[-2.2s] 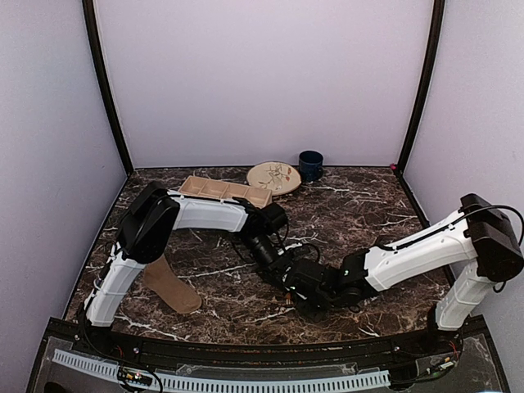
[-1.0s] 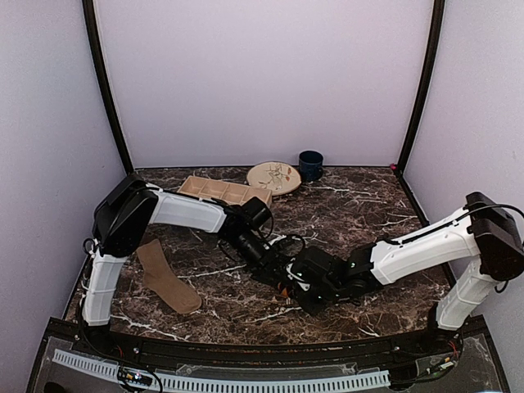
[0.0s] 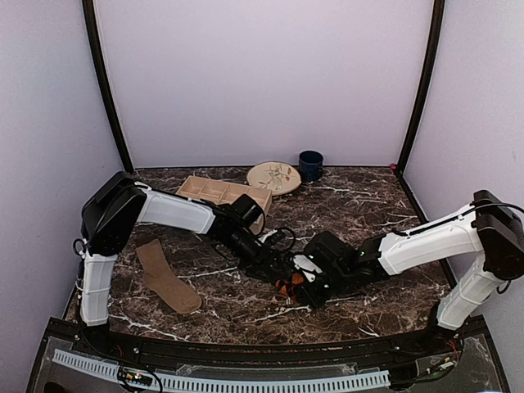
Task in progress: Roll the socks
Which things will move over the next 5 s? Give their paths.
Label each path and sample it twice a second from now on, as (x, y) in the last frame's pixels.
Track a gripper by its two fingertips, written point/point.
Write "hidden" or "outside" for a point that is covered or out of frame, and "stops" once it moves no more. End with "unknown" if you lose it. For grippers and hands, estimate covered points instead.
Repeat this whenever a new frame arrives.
black, red and orange argyle socks: (292, 288) (292, 288) (292, 287) (293, 287) (293, 287) (292, 287) (287, 283) (284, 282) (286, 277) stops
robot's left gripper: (271, 280)/(284, 277) (262, 268)/(275, 264) (260, 270)/(271, 269) (269, 278)/(280, 281) (276, 277)/(286, 282) (277, 281)/(286, 285) (275, 281)/(283, 285) (276, 282)/(280, 284) (279, 281)/(283, 282) (279, 280)/(284, 281) (277, 278)/(281, 278)
robot's right gripper: (297, 300)/(300, 297) (298, 300)/(301, 298) (297, 297)/(300, 296) (297, 297)/(300, 298) (297, 299)/(299, 300) (295, 297)/(297, 298) (288, 293)/(290, 294) (285, 290)/(288, 292) (286, 282)/(293, 286) (293, 280)/(302, 281) (304, 273)/(315, 268)

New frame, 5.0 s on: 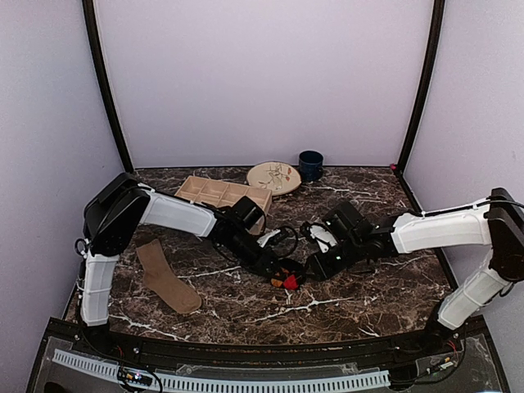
black, red and orange argyle socks: (287, 274) (285, 274) (282, 274) (281, 274) (279, 274) (278, 274) (278, 275) (279, 276) (278, 280) stops
robot's left gripper: (277, 278)/(281, 278) (275, 278)/(279, 278) (274, 280)/(278, 279) (274, 281)/(277, 280) (271, 280)/(276, 278) (266, 276)/(277, 271) (263, 274)/(274, 270) (255, 269)/(267, 265) (246, 266)/(259, 262) (245, 269)/(258, 268) (249, 271)/(266, 271)
robot's right gripper: (303, 274)/(314, 268) (289, 284)/(300, 267) (286, 294)/(295, 275) (285, 290)/(291, 276) (285, 285)/(287, 280) (282, 283)/(284, 280) (282, 282)/(285, 280) (284, 283)/(286, 281) (286, 289)/(288, 287) (281, 287)/(283, 286) (277, 285)/(279, 286)

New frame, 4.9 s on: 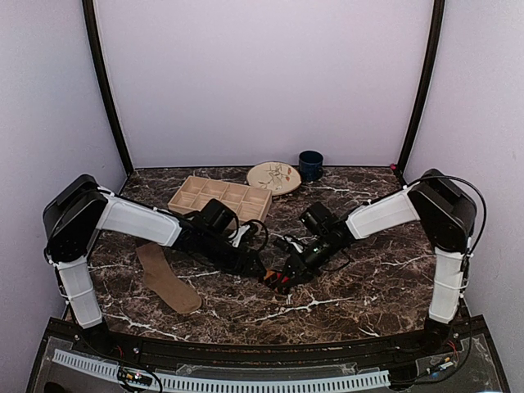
robot's left gripper: (250, 273)/(265, 273) (250, 269)/(267, 269) (253, 273)/(268, 273) (260, 273)/(271, 273) (267, 275)/(270, 275) stops
robot's right gripper: (279, 286)/(281, 286) (272, 283)/(273, 284) (271, 280)/(272, 282) (272, 280)/(273, 281) (273, 280)/(275, 282) (275, 277)/(280, 282) (282, 271)/(290, 273) (293, 265)/(303, 266) (291, 260)/(303, 251) (273, 284)/(285, 266) (270, 287)/(280, 269)

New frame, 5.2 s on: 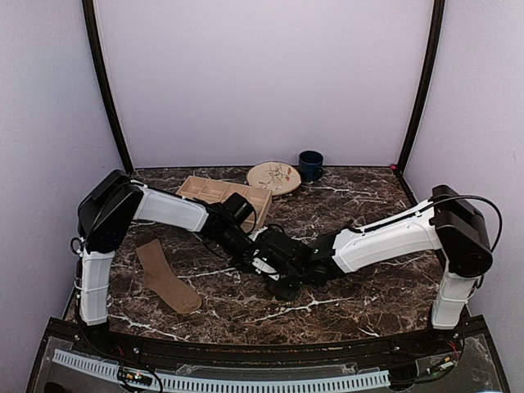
black, red and orange argyle socks: hidden hidden hidden hidden hidden (273, 275) (272, 278) (272, 281) (265, 261) (254, 230) (248, 199)
robot's left gripper: (269, 276)/(272, 275) (269, 276)/(272, 275) (268, 276)/(270, 275) (265, 275)/(271, 274) (257, 272)/(266, 268) (248, 269)/(258, 266) (228, 267)/(239, 263) (217, 265)/(229, 261) (211, 258)/(223, 254) (211, 251)/(222, 247) (209, 245)/(220, 241)
robot's right gripper: (271, 289)/(281, 271) (271, 287)/(279, 274) (274, 283)/(277, 279) (274, 283)/(276, 280) (271, 284)/(273, 281) (271, 284)/(273, 281) (272, 286)/(274, 284) (275, 287)/(277, 285) (267, 264)/(269, 264) (255, 226)/(257, 226) (253, 194)/(255, 194)

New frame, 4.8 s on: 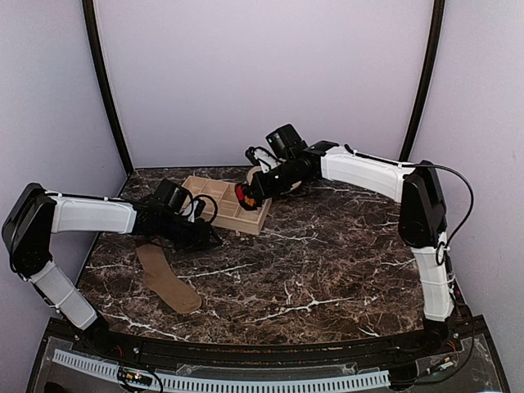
black, red and orange argyle socks: (248, 196) (248, 204) (249, 210) (260, 223) (272, 235) (279, 242) hidden hidden (284, 246) stops
wooden compartment tray: (221, 204) (221, 204) (222, 204) (230, 214) (239, 223) (245, 228) (245, 229) (250, 231) stops
robot's left gripper: (210, 247)/(221, 243) (208, 242)/(219, 238) (202, 240)/(214, 236) (184, 226)/(196, 221) (173, 225)/(186, 219) (181, 225)/(193, 220) (188, 228)/(200, 223) (189, 228)/(201, 223) stops
robot's right gripper: (249, 195)/(252, 195) (253, 205)/(256, 204) (250, 213)/(252, 211) (253, 222)/(256, 220) (275, 243)/(277, 241) (280, 248)/(283, 246) (278, 250)/(283, 245) (277, 251)/(290, 242) (279, 239)/(293, 231) (285, 233)/(289, 231) (288, 250)/(292, 248)

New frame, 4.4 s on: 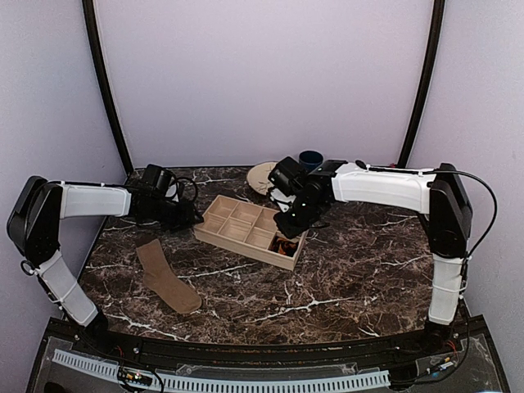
black, red and orange argyle socks: (285, 246) (284, 246) (284, 246) (283, 246) (283, 246) (283, 246) (284, 245) (286, 233) (286, 226) stops
wooden compartment tray: (251, 231) (251, 231) (251, 231) (251, 231) (251, 231) (252, 231) (254, 229) (249, 222) (249, 219) stops
robot's left gripper: (192, 225)/(203, 219) (192, 226)/(203, 221) (193, 227)/(204, 221) (193, 223)/(204, 217) (189, 220)/(201, 215) (188, 218)/(200, 212) (198, 220)/(208, 214) (199, 230)/(208, 223) (200, 231)/(209, 223) (192, 214)/(201, 206) (172, 187)/(192, 173)
robot's right gripper: (285, 233)/(289, 231) (288, 249)/(291, 247) (287, 247)/(293, 243) (290, 216)/(301, 211) (310, 233)/(319, 230) (312, 236)/(321, 235) (312, 233)/(320, 232) (302, 216)/(310, 216) (300, 207)/(309, 207) (309, 203)/(322, 204) (316, 169)/(347, 173)

